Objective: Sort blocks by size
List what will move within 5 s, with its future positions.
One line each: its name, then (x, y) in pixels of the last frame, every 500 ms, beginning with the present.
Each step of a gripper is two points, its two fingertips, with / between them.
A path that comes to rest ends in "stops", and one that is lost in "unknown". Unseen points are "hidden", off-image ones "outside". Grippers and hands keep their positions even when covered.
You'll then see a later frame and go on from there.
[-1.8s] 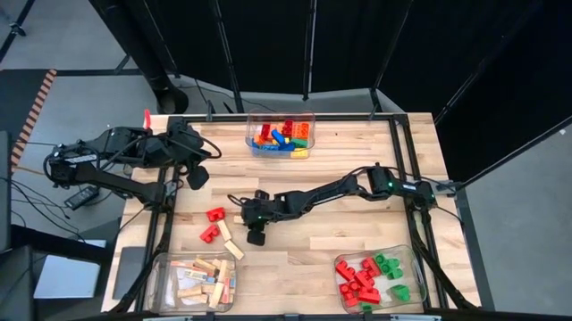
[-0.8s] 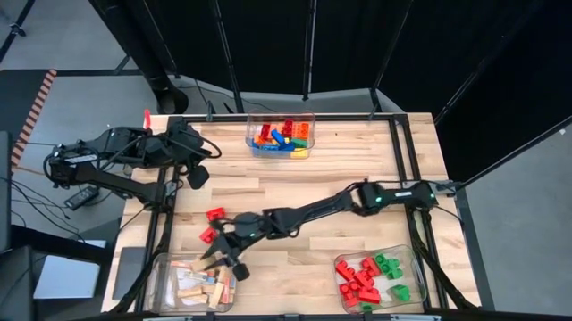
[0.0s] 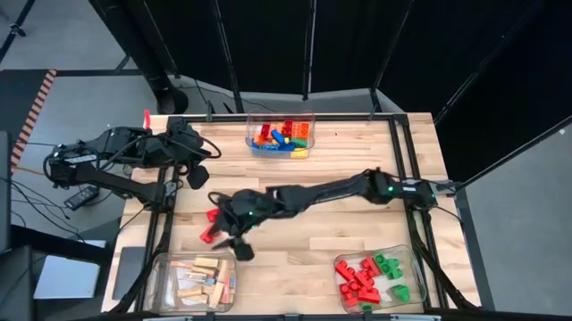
wooden block: (234, 250) (234, 250) (234, 250) (234, 250) (235, 249) (243, 240) (264, 222) stops
robot's right gripper: (210, 253)/(206, 239) (229, 230)/(228, 223) (223, 243)/(222, 243) (223, 244)/(223, 244) (228, 244)/(228, 244) (238, 229)/(238, 229) (245, 218)/(245, 218) (223, 229)/(223, 229) (220, 229)/(220, 229) (219, 226)/(219, 226) (227, 231)/(227, 231)

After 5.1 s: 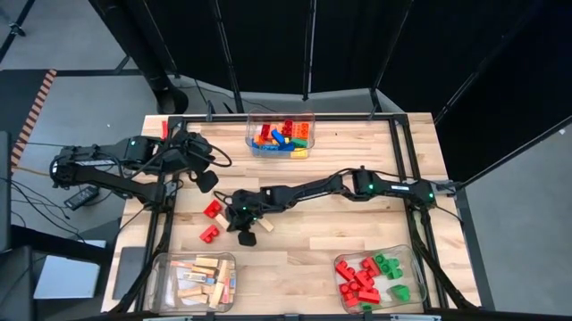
wooden block: (223, 223) (250, 216) (276, 209) (298, 203) hidden hidden hidden hidden hidden hidden hidden
wooden block: (265, 223) (273, 217) (282, 211) (290, 206) hidden (285, 212) stops
robot's right gripper: (228, 231)/(228, 231) (250, 231)/(250, 231) (288, 215)/(288, 215) (322, 189)/(323, 187) (287, 203)/(294, 197) (291, 209)/(300, 205) (299, 192)/(306, 187) (293, 168)/(298, 164) (289, 164)/(289, 163) (292, 161)/(292, 161) (289, 182)/(289, 182)

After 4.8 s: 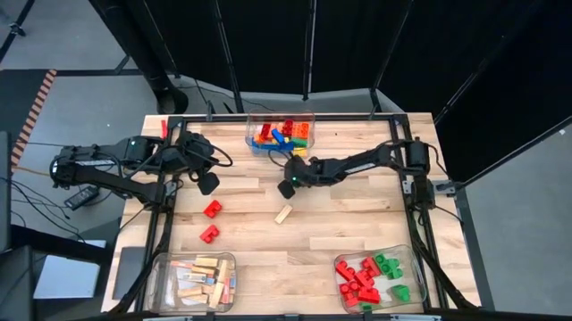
robot's right gripper: (290, 177)/(290, 177) (284, 168)/(284, 168) (290, 155)/(290, 155) (287, 158)/(287, 158) (286, 169)/(286, 169) (279, 181)/(279, 181) (277, 198)/(276, 189) (286, 191)/(285, 176) (290, 193)/(290, 187) (236, 211)/(236, 203) (212, 258)/(209, 250)

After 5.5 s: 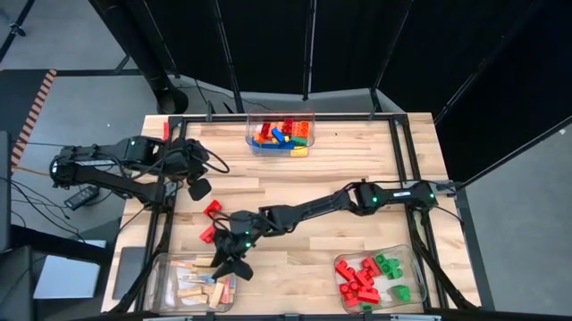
wooden block: hidden (283, 214) (283, 214) hidden hidden hidden hidden hidden hidden (213, 262) (208, 282)
robot's right gripper: (212, 278)/(209, 271) (236, 252)/(234, 244) (286, 216)/(281, 208) (286, 227)/(277, 216) (278, 220)/(275, 214) (275, 222)/(270, 210) (284, 221)/(278, 210) (270, 221)/(268, 215) (219, 254)/(215, 246) (213, 271)/(209, 264) (214, 272)/(208, 260)

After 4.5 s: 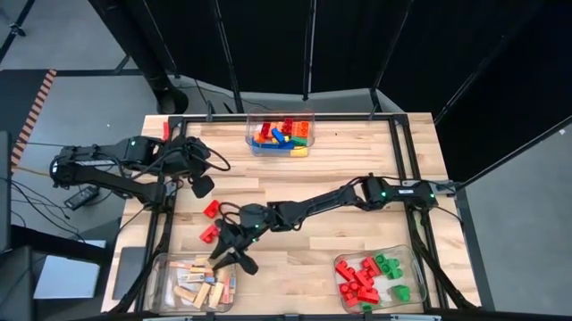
wooden block: (213, 262) (208, 282) (206, 293) (206, 293) (206, 293) (206, 293) (206, 293) (207, 293) (209, 292) stops
red toy brick: (213, 209) (213, 209) (213, 209) (213, 209) (226, 215) (274, 240) (289, 247) stops
red toy brick: (209, 234) (209, 234) (209, 234) (209, 234) (209, 234) (213, 237) hidden hidden hidden (275, 223) (275, 222)
robot's left gripper: (210, 165)/(210, 166) (209, 166)/(210, 166) (211, 165)/(211, 166) (201, 182)/(203, 188) (199, 203)/(205, 212) (252, 216)/(257, 223) (211, 214)/(217, 221) (204, 234)/(212, 240) (231, 233)/(239, 236) (270, 224)/(275, 226) (245, 202)/(249, 205)
robot's right gripper: (213, 271)/(209, 264) (214, 272)/(208, 260) (229, 239)/(223, 232) (319, 205)/(315, 197) (355, 172)/(352, 162) (352, 176)/(350, 166) (343, 189)/(341, 180) (345, 191)/(343, 182) (346, 191)/(345, 182) (341, 182)/(341, 173) (287, 221)/(288, 211)

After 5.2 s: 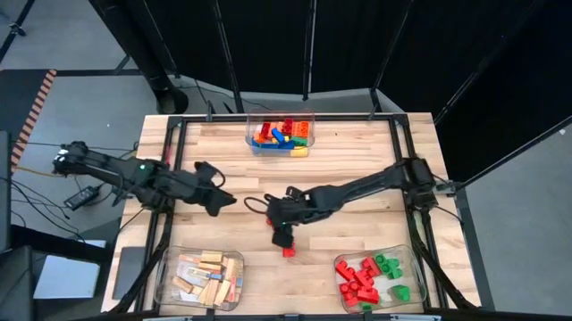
red toy brick: (274, 222) hidden hidden (336, 238) (350, 258) (354, 267) stops
robot's right gripper: (275, 228)/(278, 215) (271, 227)/(281, 211) (276, 221)/(281, 213) (315, 230)/(320, 220) (368, 279)/(377, 271) (351, 280)/(370, 264) (296, 257)/(310, 244) (298, 255)/(287, 241) (293, 245)/(280, 238) (293, 237)/(282, 227) (283, 252)/(290, 240)

